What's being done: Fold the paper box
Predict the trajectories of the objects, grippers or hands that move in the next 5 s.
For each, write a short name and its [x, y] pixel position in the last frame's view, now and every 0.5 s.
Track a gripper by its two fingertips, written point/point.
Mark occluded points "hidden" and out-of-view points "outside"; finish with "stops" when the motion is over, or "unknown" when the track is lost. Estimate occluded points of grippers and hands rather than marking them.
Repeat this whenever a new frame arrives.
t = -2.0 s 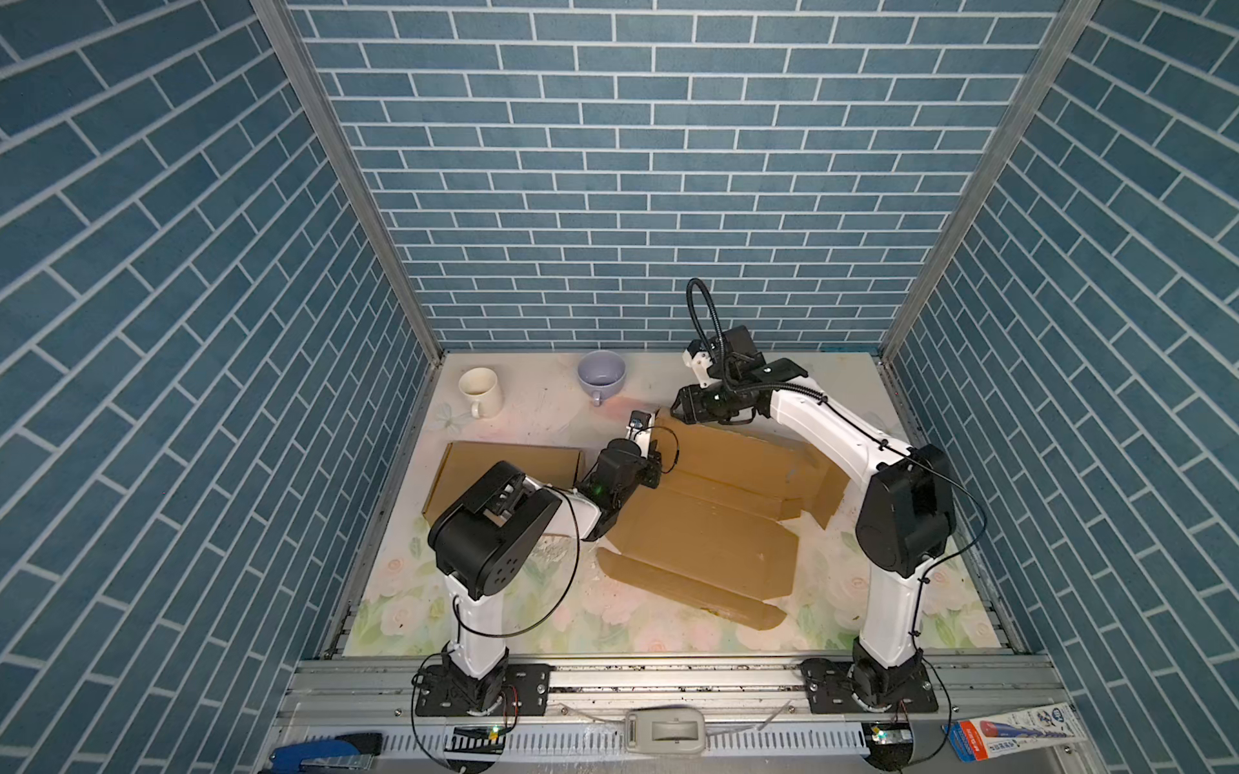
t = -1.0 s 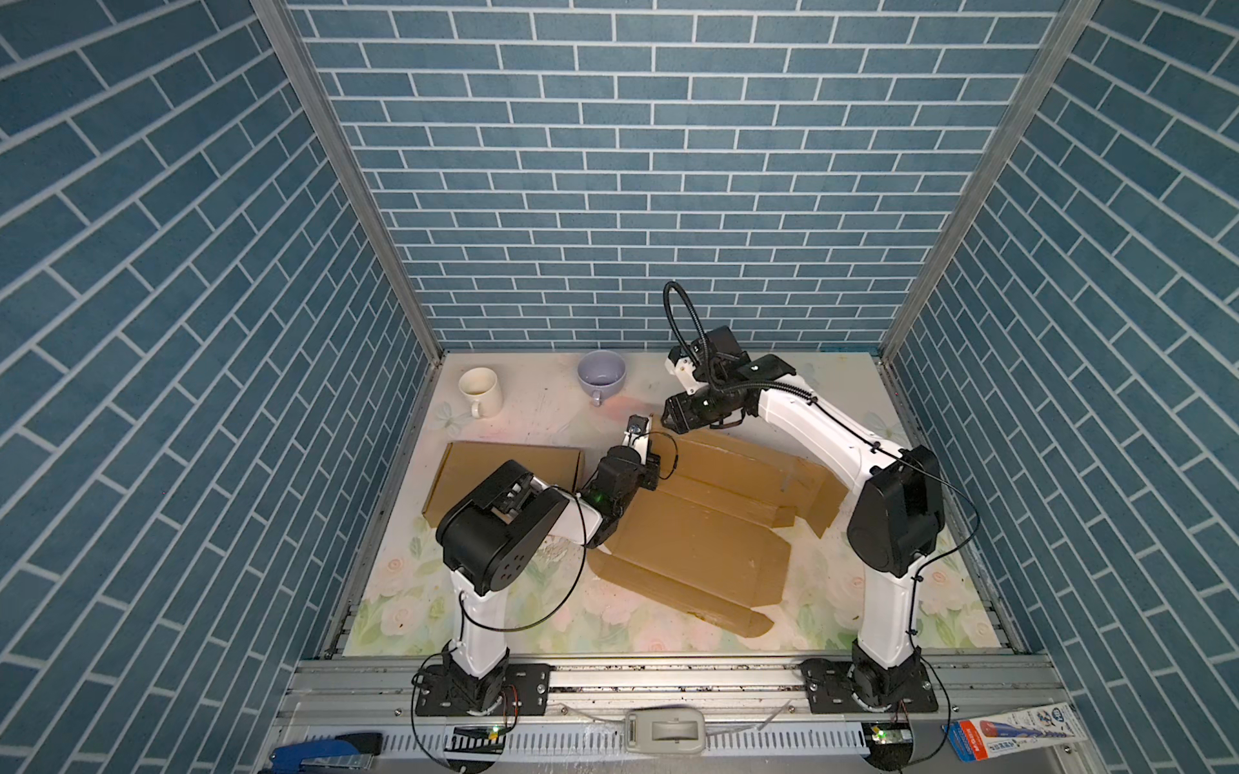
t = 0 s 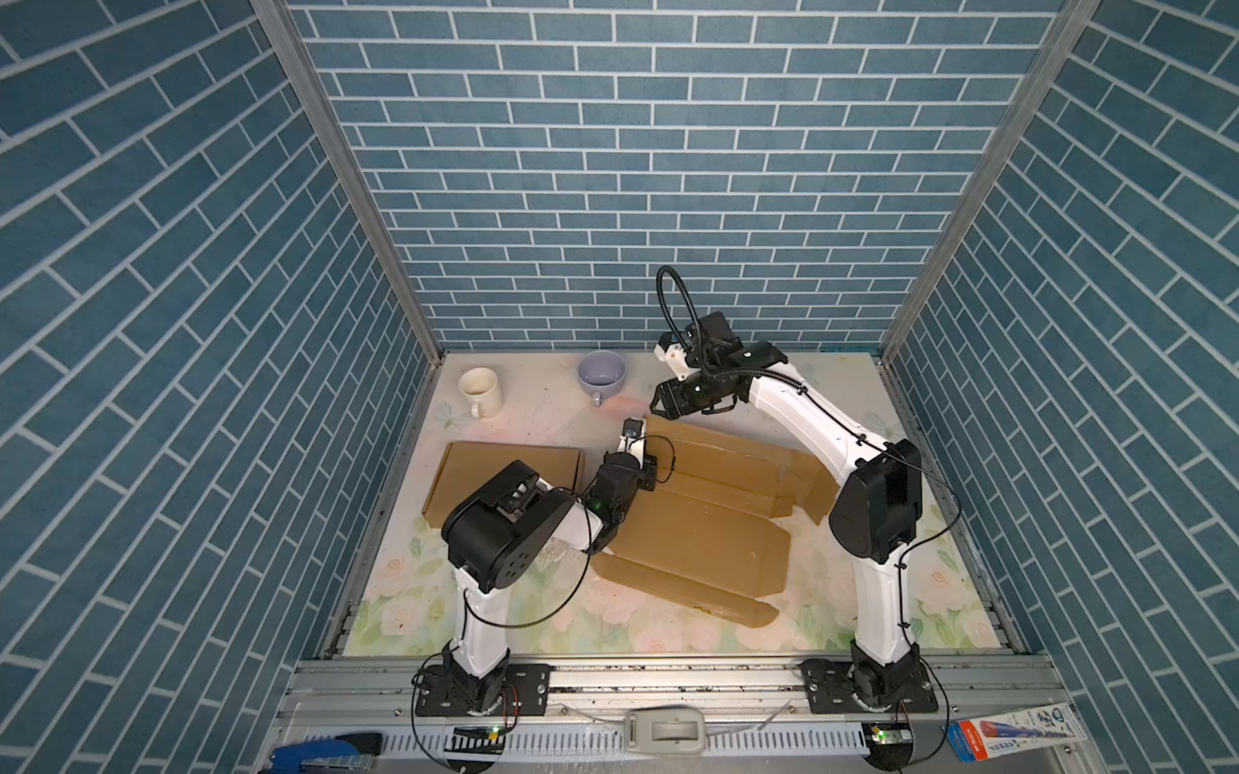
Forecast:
open brown cardboard box: [710, 517] [706, 515] [701, 512] [697, 511] [697, 511] [697, 510] [695, 507] [694, 507] [690, 505] [684, 504] [679, 499]
robot's left gripper: [643, 442]/[645, 443] [638, 443]/[642, 444] [628, 448]/[630, 449] [622, 453]/[624, 453] [622, 452]/[623, 453] [619, 452]/[621, 452] [621, 444]/[623, 444] stops
robot's right gripper: [651, 410]/[672, 403] [646, 419]/[666, 412] [693, 400]/[716, 395] [756, 427]/[787, 435] [740, 437]/[762, 447] [785, 414]/[804, 428] [830, 418]/[845, 428] [790, 458]/[802, 466] [772, 458]/[783, 463] [757, 476]/[770, 480] [744, 468]/[760, 469]

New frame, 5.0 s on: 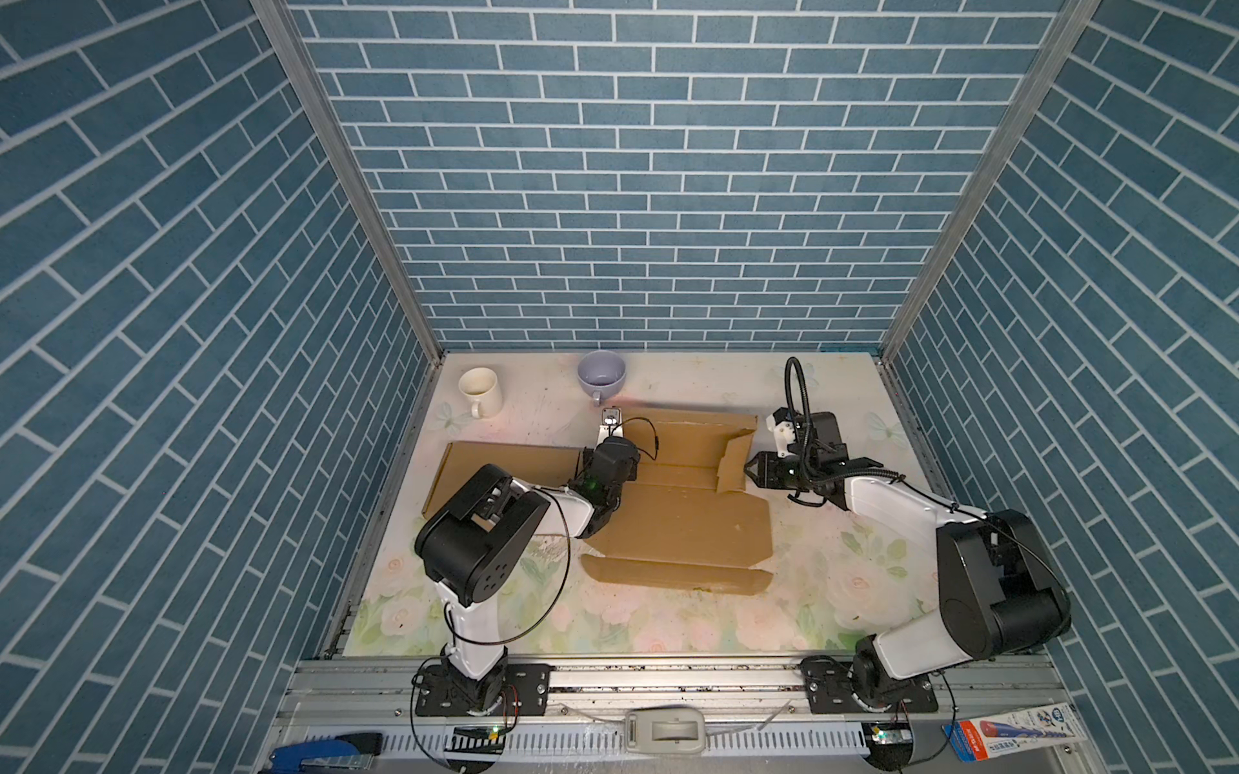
open brown cardboard box: [679, 499] [682, 496] [685, 494] [688, 492] [691, 490] [693, 492] [695, 495] [695, 493] [699, 486] [705, 480] [708, 462]
robot's right gripper: [744, 468]/[760, 469] [742, 468]/[757, 468] [738, 471]/[756, 470] [734, 441]/[750, 440] [752, 437]/[753, 437] [757, 433]/[758, 433] [756, 423]/[768, 424] [758, 420]/[760, 420] [745, 434]/[772, 435] [769, 451]/[794, 457] [784, 476]/[816, 494]

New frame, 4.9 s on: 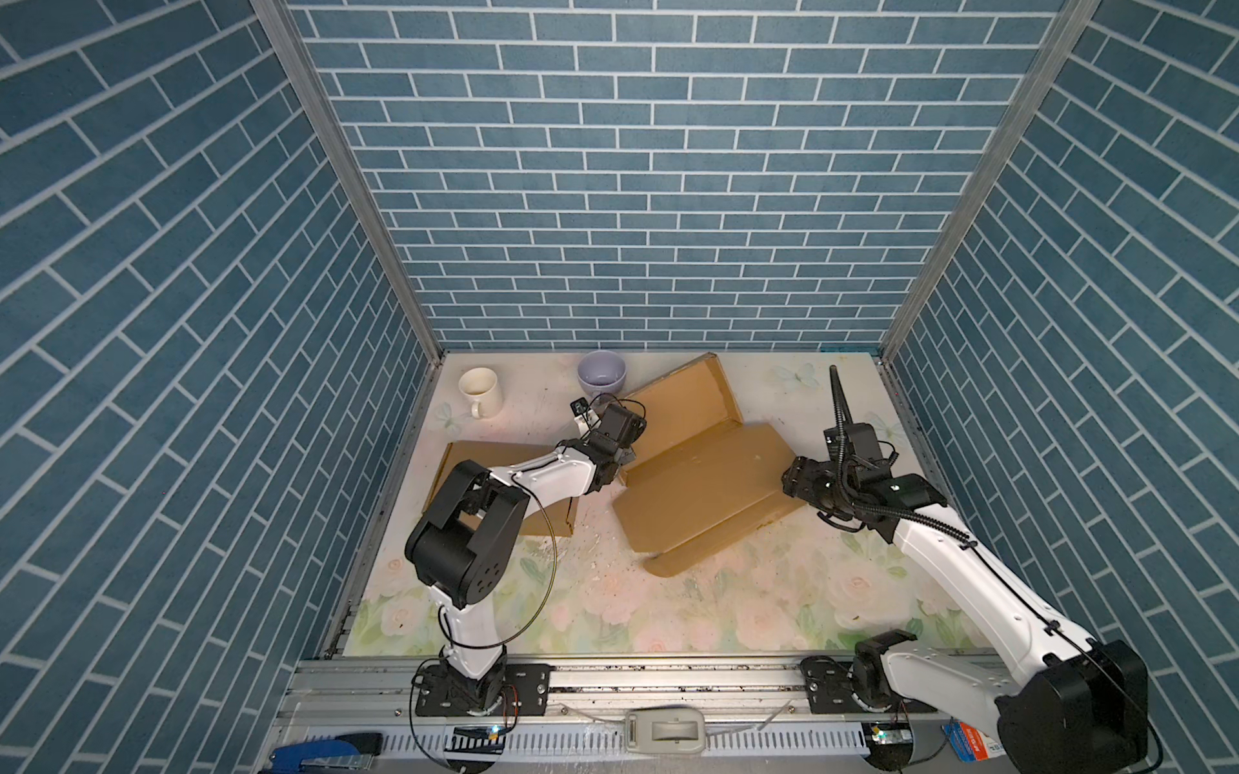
open brown cardboard box: [707, 464] [717, 446] [719, 443] [719, 445] [718, 445] [718, 445] [716, 447] [715, 459] [708, 501] stops
robot's left gripper: [607, 450]/[608, 449] [616, 455]/[617, 454] [625, 463]/[629, 459] [626, 478]/[641, 465] [624, 479]/[645, 462] [623, 481]/[645, 465] [628, 484]/[638, 477] [629, 470]/[631, 469] [621, 456]/[623, 456] [626, 446]/[627, 447] [627, 441]/[628, 441]
robot's right gripper: [785, 476]/[818, 492] [763, 488]/[788, 510] [756, 472]/[763, 478] [763, 466]/[766, 468] [761, 460]/[763, 461] [764, 455]/[765, 456] [760, 461]/[761, 462] [776, 463]/[799, 477] [809, 419]/[839, 426] [765, 442]/[791, 442] [763, 449]/[767, 449]

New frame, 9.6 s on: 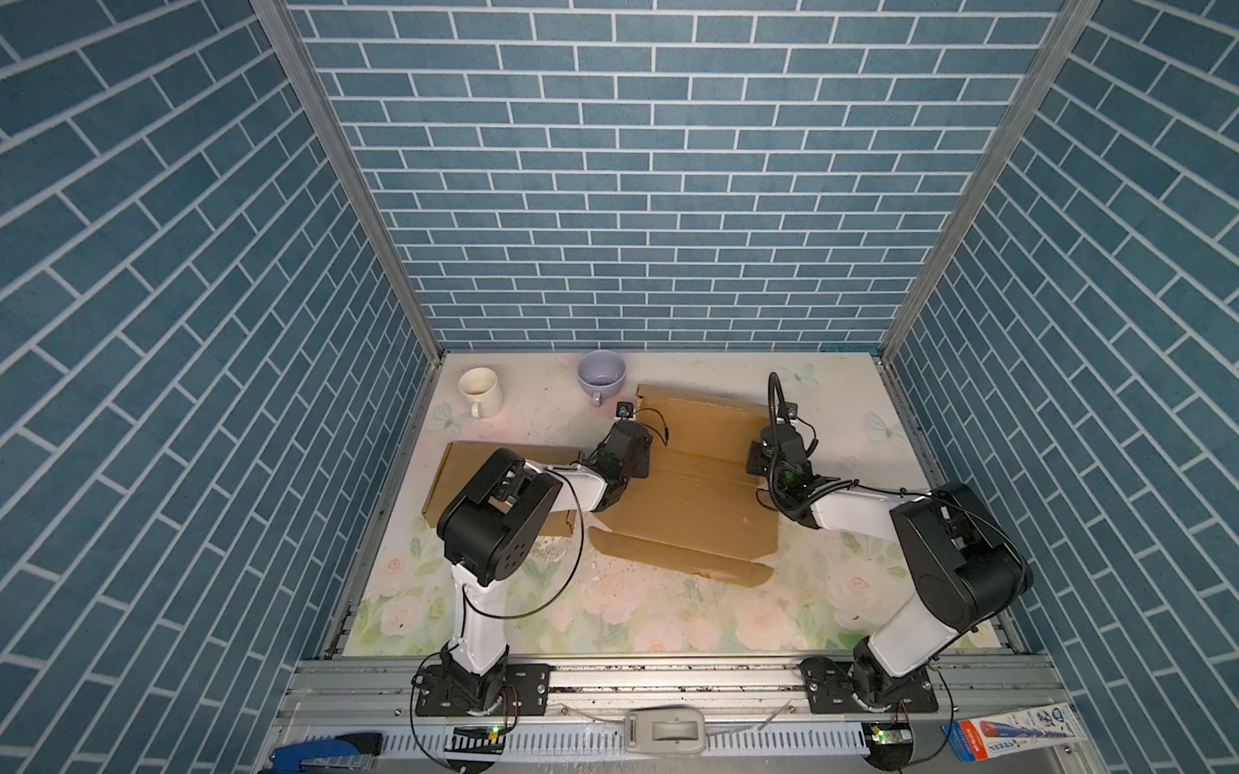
robot's left gripper: [630, 446]/[632, 446] [630, 447]/[632, 447] [625, 451]/[637, 451] [622, 429]/[648, 431] [609, 409]/[643, 422] [649, 404]/[671, 433] [653, 411]/[672, 440] [654, 418]/[667, 438] [652, 419]/[661, 432] [627, 418]/[637, 427] [621, 429]/[630, 436]
robot's right gripper: [766, 442]/[767, 442] [764, 443]/[765, 443] [762, 443]/[764, 443] [760, 443]/[761, 443] [755, 441]/[756, 441] [730, 421]/[731, 421] [720, 428]/[722, 428] [719, 427]/[720, 426] [713, 432]/[729, 422] [739, 435]/[762, 432] [769, 495]/[800, 509]

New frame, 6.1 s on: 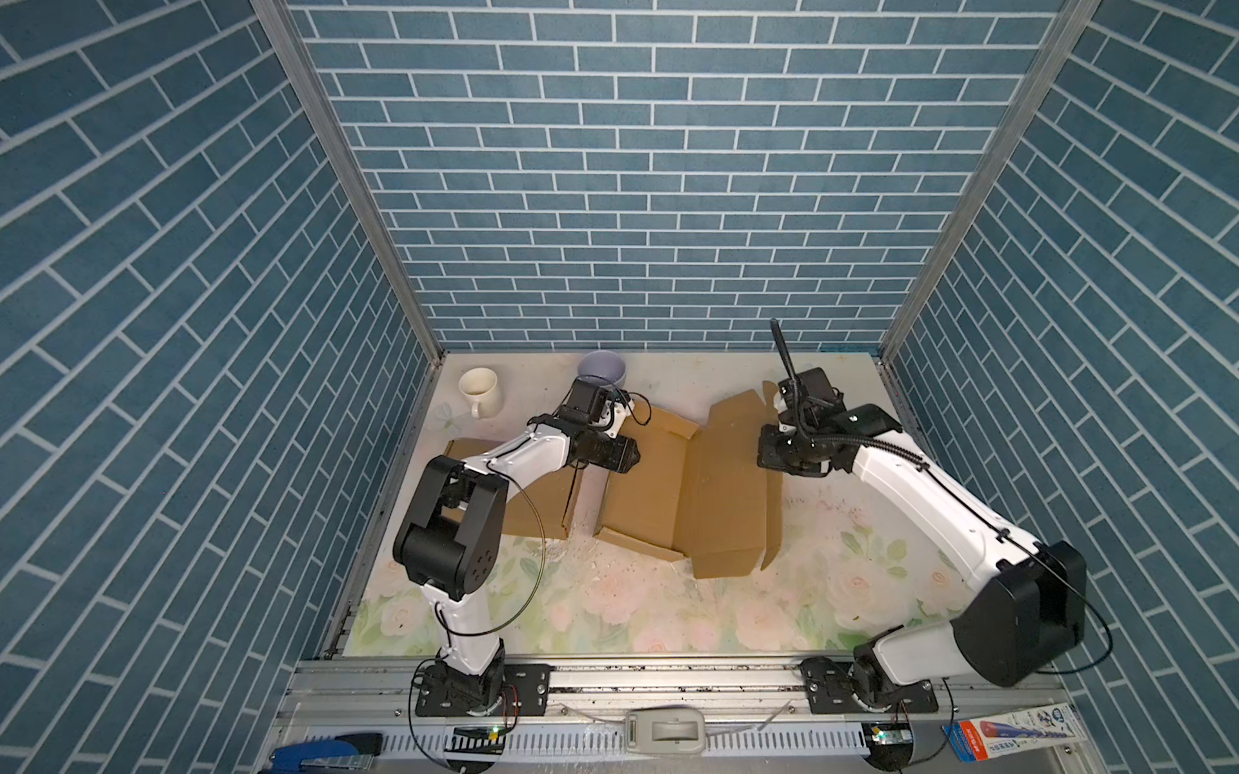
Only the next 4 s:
open brown cardboard box: [693, 484] [726, 469] [725, 464] [722, 466] [725, 468] [727, 465] [728, 460] [729, 448] [730, 445]
robot's left gripper: [617, 452]/[639, 458] [617, 449]/[642, 455] [582, 432]/[620, 443] [558, 410]/[592, 416] [569, 395]/[602, 402] [598, 411]/[622, 428] [625, 409]/[641, 428] [637, 394]/[651, 412] [634, 383]/[650, 401]
robot's right gripper: [763, 457]/[765, 457] [766, 422]/[767, 422] [744, 407]/[745, 406] [721, 429]/[722, 422] [717, 428]/[721, 407] [726, 421]/[733, 398] [730, 416]/[740, 393] [797, 410]/[816, 392] [841, 410]/[864, 405]

